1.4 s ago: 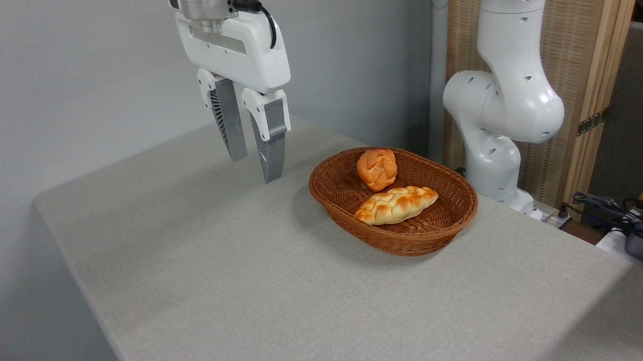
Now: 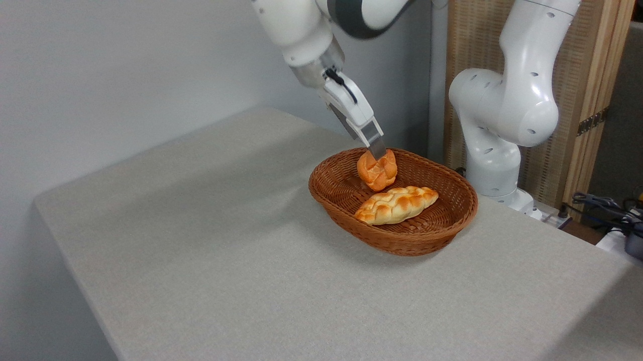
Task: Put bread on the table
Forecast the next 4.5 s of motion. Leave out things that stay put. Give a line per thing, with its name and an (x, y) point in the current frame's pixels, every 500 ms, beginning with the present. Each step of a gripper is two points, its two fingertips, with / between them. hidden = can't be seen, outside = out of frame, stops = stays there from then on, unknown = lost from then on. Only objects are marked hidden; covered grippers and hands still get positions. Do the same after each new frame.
round orange bread roll: (377, 169) (377, 169) (374, 170) (371, 171) (368, 171) (301, 155) (259, 220) (233, 258) stops
robot gripper: (372, 149)/(381, 157) (374, 168)/(387, 178) (368, 168)/(378, 176) (362, 168)/(369, 175) (357, 168)/(361, 174) (287, 148)/(292, 155) (247, 210)/(250, 217) (207, 230)/(216, 242) (198, 186)/(225, 206) (220, 157)/(259, 180)

